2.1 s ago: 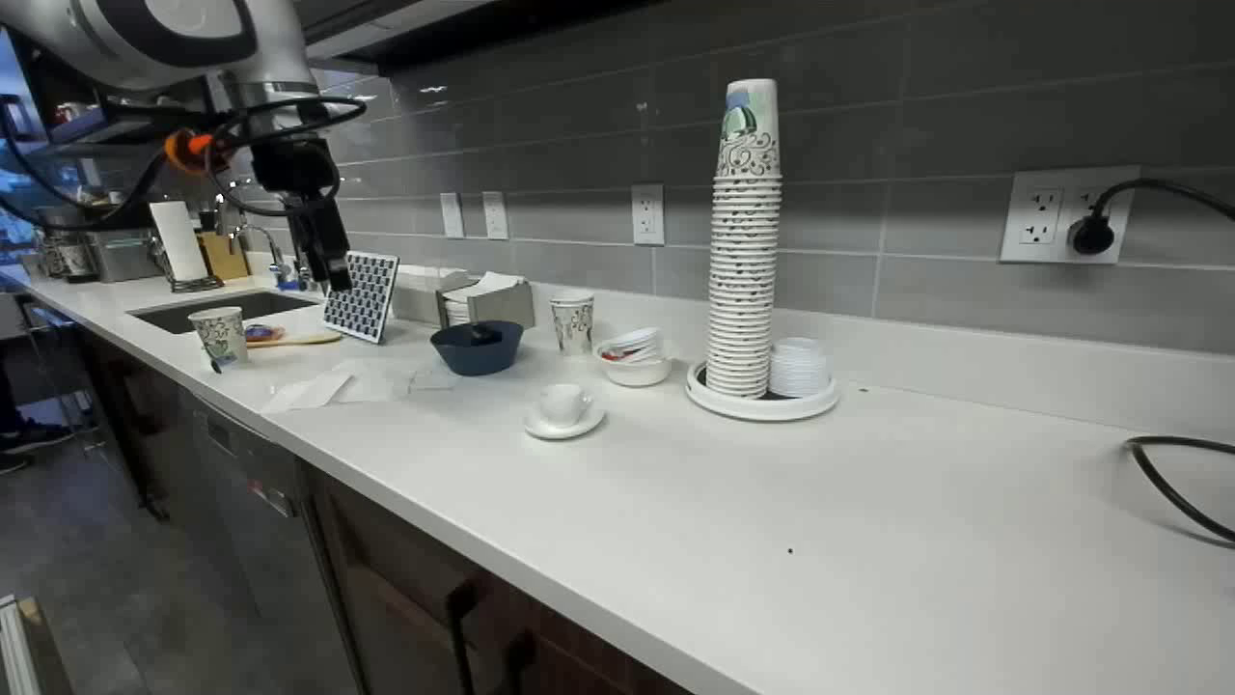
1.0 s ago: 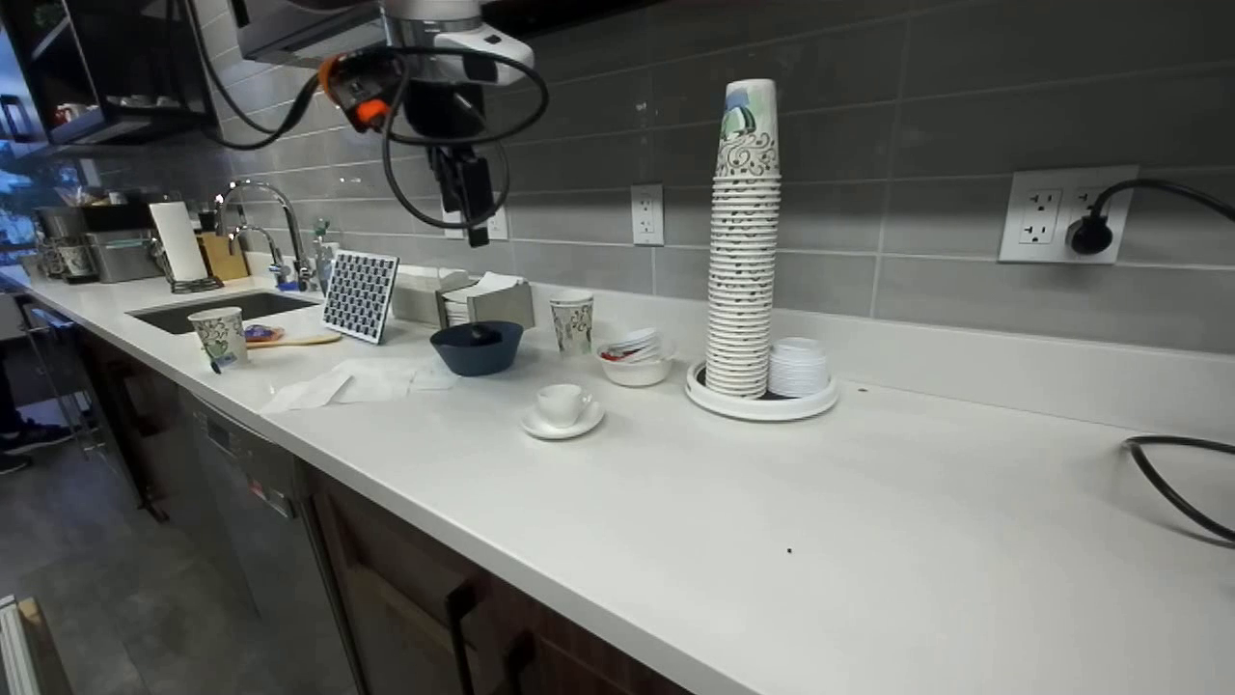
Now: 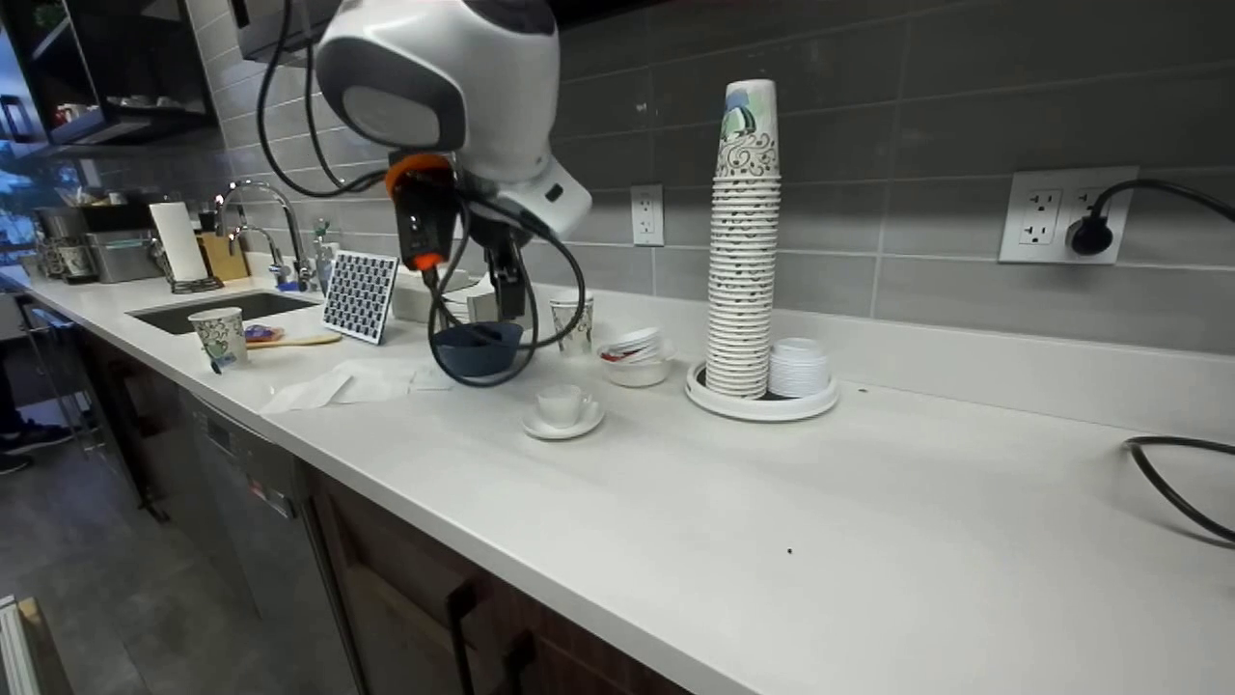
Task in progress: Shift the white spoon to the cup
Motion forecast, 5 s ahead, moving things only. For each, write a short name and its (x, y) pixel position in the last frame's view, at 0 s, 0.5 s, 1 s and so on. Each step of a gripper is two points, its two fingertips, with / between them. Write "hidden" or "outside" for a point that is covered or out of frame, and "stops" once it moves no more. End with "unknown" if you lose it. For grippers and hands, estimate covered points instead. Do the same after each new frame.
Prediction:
gripper: (505, 320)/(493, 266) (550, 367)/(552, 310) (567, 352)/(569, 295) (623, 357)/(617, 303) (639, 376)/(631, 324) (640, 363)/(627, 313) (658, 364)/(644, 317) (666, 363)/(654, 323) (667, 359)/(660, 336) (668, 353)/(666, 348) (680, 341)/(679, 339)

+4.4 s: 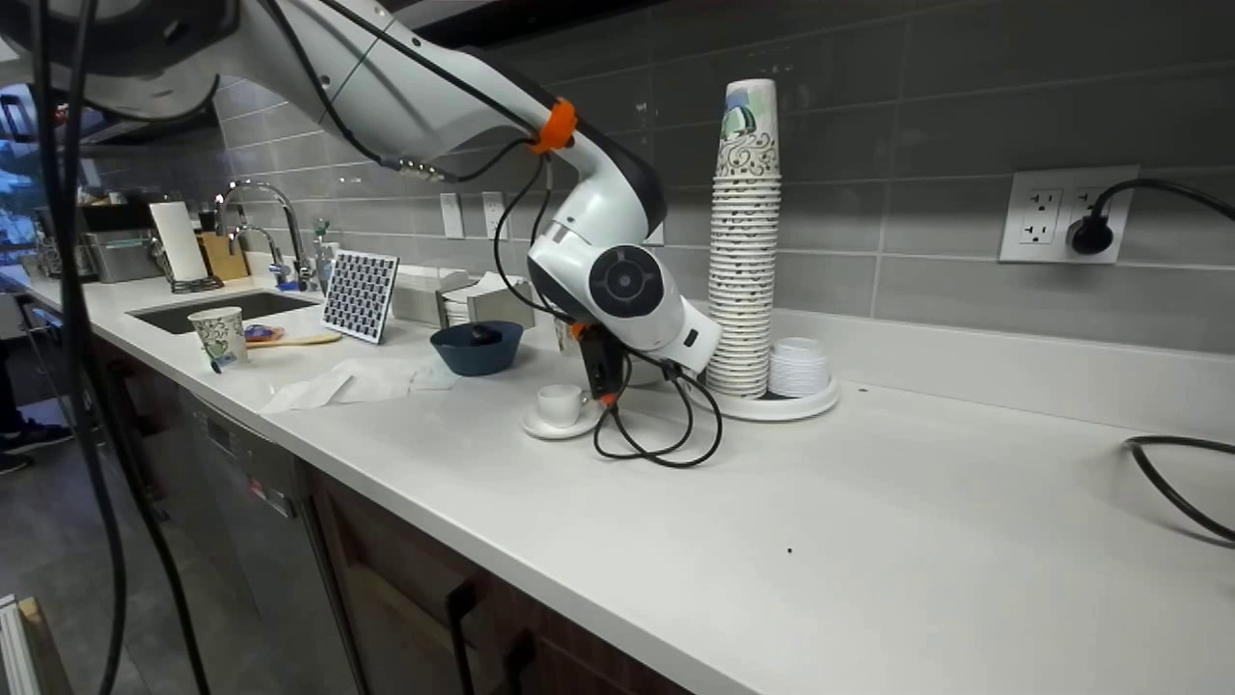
white plastic spoon: hidden hidden hidden hidden hidden hidden hidden hidden hidden (536, 200) (549, 231)
gripper: (668, 356)/(665, 345) (675, 347)/(674, 345) (697, 311)/(697, 309) (678, 302)/(677, 299) (609, 270)/(608, 267) (542, 225)/(541, 223) (545, 197)/(544, 196) (538, 200)/(536, 199) (532, 190)/(530, 189) (534, 212)/(532, 211) (552, 244)/(551, 244)

